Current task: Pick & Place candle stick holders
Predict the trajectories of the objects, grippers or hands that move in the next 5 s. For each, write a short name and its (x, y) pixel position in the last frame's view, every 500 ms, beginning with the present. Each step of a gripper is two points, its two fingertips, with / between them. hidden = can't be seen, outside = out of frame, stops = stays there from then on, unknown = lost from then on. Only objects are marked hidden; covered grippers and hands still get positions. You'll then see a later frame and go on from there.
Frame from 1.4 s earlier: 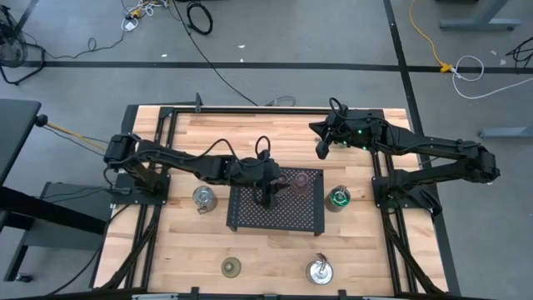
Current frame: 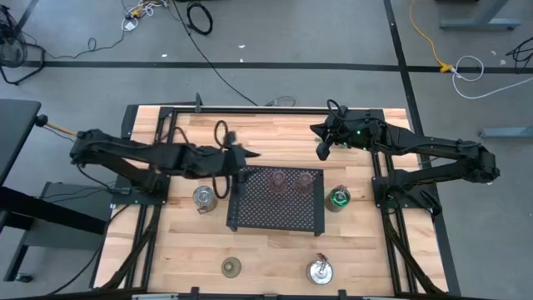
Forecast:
robot's left gripper: (259, 156)/(262, 169) (209, 160)/(214, 170) (185, 166)/(192, 173) (187, 183)/(193, 190) (195, 194)/(198, 203) (193, 199)/(197, 210) (192, 198)/(197, 212) (193, 195)/(199, 208) (193, 191)/(201, 203) (196, 190)/(203, 201) (199, 186)/(206, 197)

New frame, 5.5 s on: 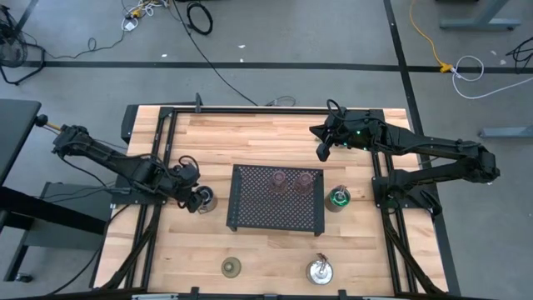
clear glass candle holder: (204, 199) (204, 199) (203, 198) (203, 198) (203, 198) (203, 198) (203, 198) (204, 196) (205, 194) (207, 192) (210, 186)
robot's left gripper: (199, 186)/(206, 197) (200, 187)/(208, 201) (201, 188)/(209, 204) (204, 189)/(209, 207) (194, 182)/(201, 201) (188, 187)/(195, 206) (194, 195)/(198, 214) (198, 192)/(201, 211) (200, 187)/(204, 206) (201, 184)/(207, 202) (203, 179)/(212, 196)

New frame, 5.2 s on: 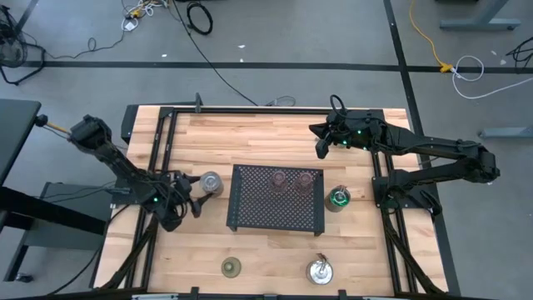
clear glass candle holder: (212, 184) (219, 181) (219, 181) (219, 181) (220, 179) (220, 176) (224, 174) (227, 171) (231, 165) (234, 160) (235, 158)
robot's left gripper: (205, 178)/(213, 193) (209, 183)/(213, 190) (210, 186)/(214, 194) (208, 180)/(216, 195) (207, 174)/(218, 189) (213, 171)/(223, 187) (219, 166)/(228, 183) (222, 162)/(232, 179) (223, 159)/(231, 173) (226, 164)/(228, 168) (223, 156)/(226, 160)

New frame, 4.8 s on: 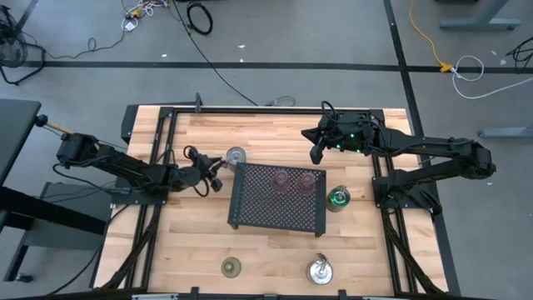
clear glass candle holder: (235, 158) (235, 158) (235, 158) (235, 158) (235, 158) (235, 159) (232, 160) (227, 162) (222, 158) (223, 157) (230, 196)
robot's left gripper: (223, 158)/(225, 161) (226, 148)/(228, 152) (223, 132)/(226, 136) (225, 138)/(233, 145) (227, 145)/(234, 151) (226, 146)/(232, 152) (226, 151)/(231, 155) (219, 152)/(219, 152) (217, 143)/(217, 143) (218, 143)/(218, 143) (226, 187)/(226, 187)

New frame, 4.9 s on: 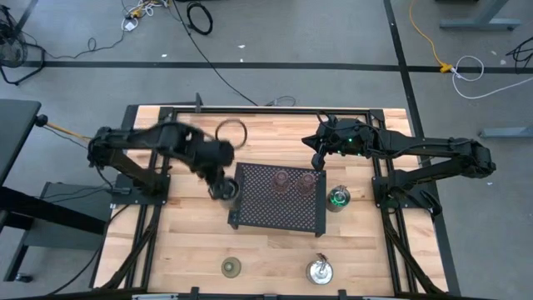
clear glass candle holder: (227, 193) (240, 205) (248, 207) (251, 205) stops
robot's left gripper: (223, 178)/(223, 178) (237, 195)/(237, 195) (247, 192)/(247, 192) (248, 191)/(248, 191) (249, 190)/(250, 192) (249, 186)/(250, 188) (211, 175)/(212, 177) (193, 219)/(193, 221) (206, 255)/(206, 257) (214, 272)/(214, 274) (220, 269)/(219, 274)
robot's right gripper: (301, 141)/(302, 140) (301, 140)/(301, 140) (301, 141)/(302, 140) (301, 141)/(302, 140) (302, 141)/(302, 141) (302, 142)/(302, 141) (304, 144)/(305, 144) (308, 138)/(309, 137) (312, 136)/(312, 135) stops

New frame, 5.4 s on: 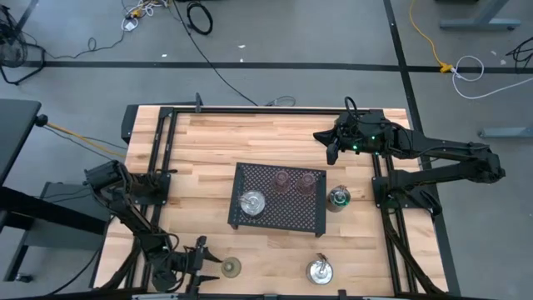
amber glass candlestick holder: (231, 268) (232, 266) (233, 265) (234, 264) (235, 262) (235, 262) (232, 267) (222, 254) (206, 204) (220, 179) (230, 166)
robot's left gripper: (222, 263)/(219, 278) (231, 256)/(229, 274) (234, 256)/(232, 273) (236, 254)/(234, 271) (238, 252)/(235, 269) (239, 256)/(237, 267) (238, 263)/(236, 272) (226, 262)/(224, 273) (202, 197)/(204, 208) (215, 168)/(218, 178) (236, 154)/(238, 163)

